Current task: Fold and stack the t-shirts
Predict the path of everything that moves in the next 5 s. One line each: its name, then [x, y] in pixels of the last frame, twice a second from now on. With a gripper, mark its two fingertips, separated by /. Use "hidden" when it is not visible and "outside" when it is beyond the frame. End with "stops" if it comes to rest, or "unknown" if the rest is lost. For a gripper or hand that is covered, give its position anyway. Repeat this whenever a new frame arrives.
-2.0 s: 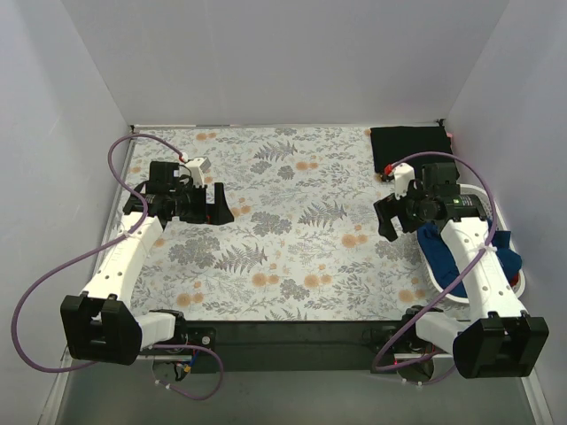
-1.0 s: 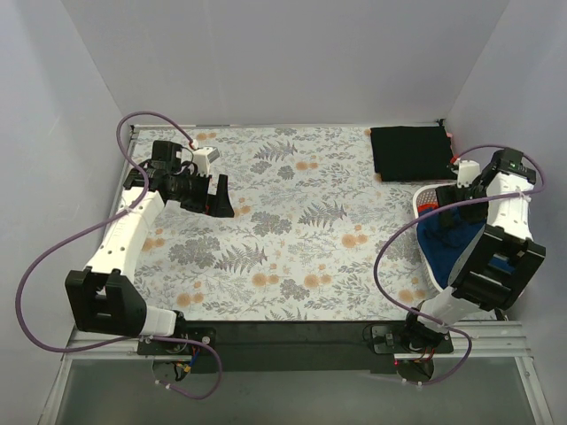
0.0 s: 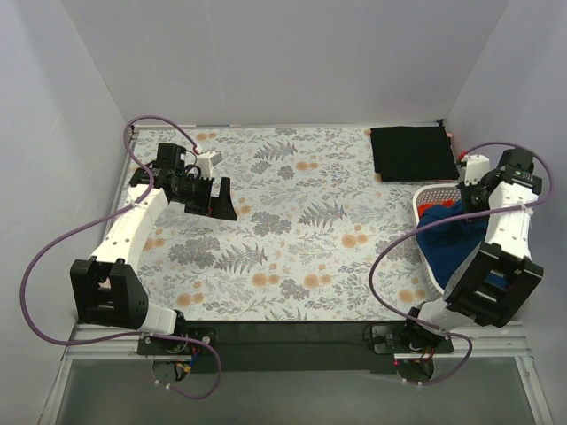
blue t-shirt: [462, 246] [476, 211] [424, 183] [371, 154] [305, 133] [277, 172] [276, 201] [276, 201] [276, 201] [277, 200] [278, 177]
robot's left gripper: [214, 214]/[237, 217] [216, 207]/[239, 210] [211, 190]/[235, 189] [202, 178]/[227, 174] [197, 177]/[224, 173] [197, 176]/[224, 175] [209, 205]/[230, 206] [244, 211]/[263, 221] [244, 224]/[263, 235] [254, 224]/[256, 225] [239, 177]/[241, 177]
robot's right gripper: [464, 219]/[464, 219] [495, 147]/[495, 147] [497, 67]/[497, 67] [420, 13]/[420, 13] [318, 65]/[318, 65] [296, 141]/[315, 119] [313, 196]/[328, 178] [310, 192]/[324, 180] [317, 183]/[328, 169] [319, 183]/[320, 182] [334, 148]/[334, 148]

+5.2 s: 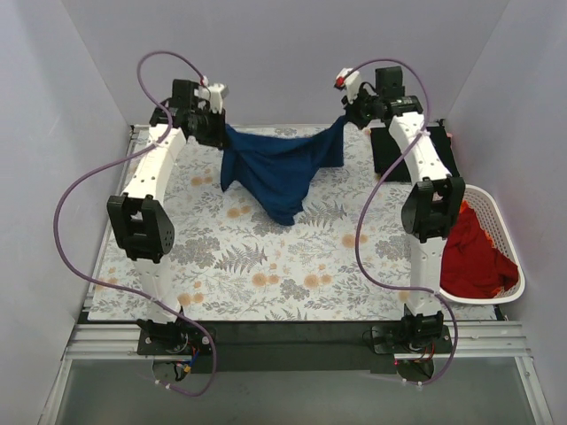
blue t-shirt: [278, 166] [271, 170] [262, 180] [244, 214] [245, 216] [245, 218] [249, 216] [262, 212] [270, 209] stops
robot's left gripper: [228, 145]/[230, 146] [202, 110]/[204, 111] [191, 153]/[193, 154] [196, 159]/[199, 160] [182, 185]/[185, 185] [182, 195]/[185, 195] [181, 198]/[184, 199] [196, 217]/[204, 218] [196, 238]/[206, 241] [198, 245]/[209, 248] [193, 219]/[195, 219]
robot's right gripper: [344, 119]/[344, 119] [374, 71]/[374, 71] [385, 107]/[385, 107] [356, 126]/[366, 113] [289, 239]/[290, 227] [275, 275]/[278, 263] [272, 269]/[272, 269] [347, 228]/[347, 228] [359, 243]/[359, 243] [358, 239]/[358, 239] [371, 232]/[371, 232]

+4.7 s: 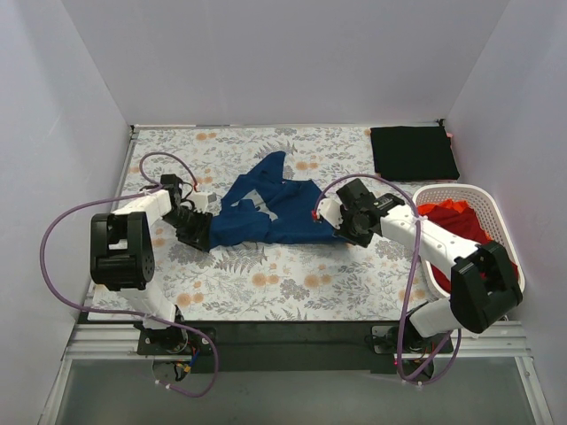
blue t-shirt: [270, 209] [265, 207] [261, 206] [250, 164] [270, 164] [301, 192] [290, 183] [282, 171] [317, 146] [307, 182] [293, 225]
robot's left gripper: [202, 248]/[209, 250] [172, 206]/[173, 206] [156, 208]/[158, 208] [140, 139]/[142, 139] [124, 132]/[127, 132] [115, 134]/[118, 135] [156, 161]/[158, 162] [154, 130]/[156, 130] [119, 139]/[123, 139] [95, 132]/[99, 133] [164, 193]/[166, 193]
robot's right gripper: [359, 240]/[359, 240] [377, 228]/[377, 228] [378, 217]/[378, 217] [382, 113]/[382, 113] [454, 99]/[454, 99] [501, 79]/[501, 79] [387, 98]/[387, 98] [387, 58]/[387, 58] [480, 75]/[480, 75] [512, 42]/[512, 42] [371, 126]/[371, 126]

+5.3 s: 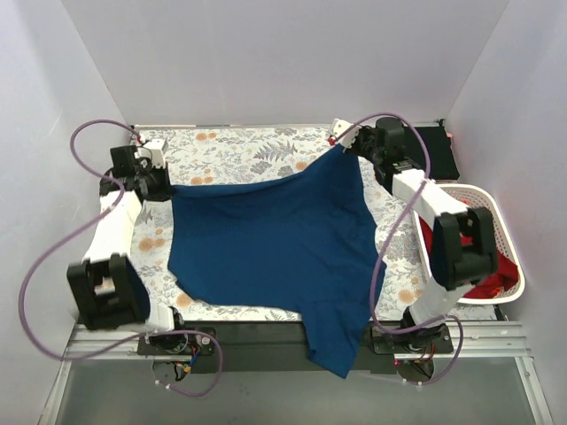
blue t-shirt: [285, 247] [285, 237] stops
robot's left gripper: [172, 192]/[174, 192] [174, 173]/[186, 171] [171, 174]/[185, 173] [193, 180]/[201, 179] [193, 169]/[201, 168] [186, 175]/[195, 175] [193, 179]/[200, 179] [194, 181]/[200, 182] [194, 187]/[199, 187] [193, 167]/[199, 168] [196, 183]/[202, 184]
robot's right gripper: [357, 131]/[357, 131] [330, 107]/[339, 92] [350, 124]/[362, 108] [341, 156]/[342, 154] [349, 172]/[351, 170] [348, 171]/[350, 170] [288, 194]/[288, 194] [273, 235]/[273, 235] stops

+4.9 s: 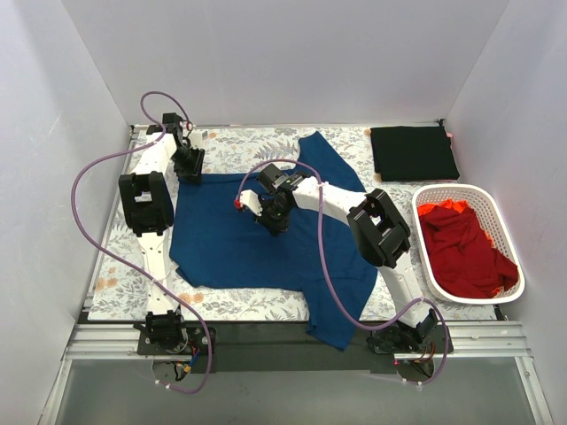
blue t-shirt: [284, 234] [284, 234] [284, 234] [282, 235] [276, 238] [281, 237] [284, 237] [284, 236] [285, 234] [283, 216] [284, 211]
robot's left gripper: [196, 183]/[201, 184] [197, 180]/[202, 181] [195, 159]/[202, 159] [186, 181]/[192, 181] [186, 179]/[191, 180] [189, 168]/[195, 167] [195, 164]/[203, 162] [176, 168]/[188, 166] [199, 187]/[207, 186] [187, 171]/[202, 169] [186, 201]/[201, 203]
robot's right gripper: [273, 236]/[273, 236] [273, 236]/[273, 236] [273, 237]/[273, 237] [270, 241]/[270, 241] [256, 249]/[256, 249] [279, 230]/[279, 230] [287, 219]/[289, 214] [325, 191]/[326, 190] [344, 185]/[345, 184] [354, 164]/[360, 158] [343, 187]/[353, 174]

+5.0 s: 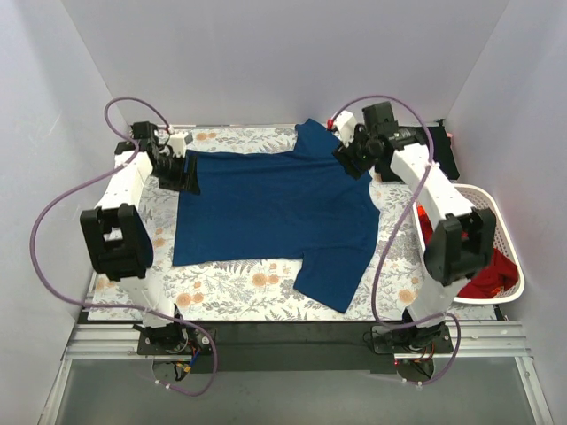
blue t-shirt: [284, 211] [284, 211] [284, 211] [284, 211] [284, 211] [284, 211] [284, 211] [283, 214] [283, 212] [283, 203] [283, 198]
robot's left gripper: [185, 191]/[200, 193] [188, 256]/[199, 257] [180, 251]/[194, 254] [181, 256]/[196, 261] [180, 262]/[195, 268] [179, 256]/[190, 263] [176, 263]/[180, 267] [174, 269]/[175, 270] [173, 254]/[174, 255] [177, 234]/[178, 235] [179, 225]/[180, 225]
robot's right gripper: [346, 174]/[358, 160] [355, 262]/[358, 257] [360, 260]/[365, 251] [359, 280]/[362, 265] [360, 275]/[361, 269] [360, 272]/[360, 272] [360, 273]/[360, 273] [363, 272]/[363, 272] [367, 252]/[367, 252] [365, 228]/[365, 228] [357, 212]/[357, 212]

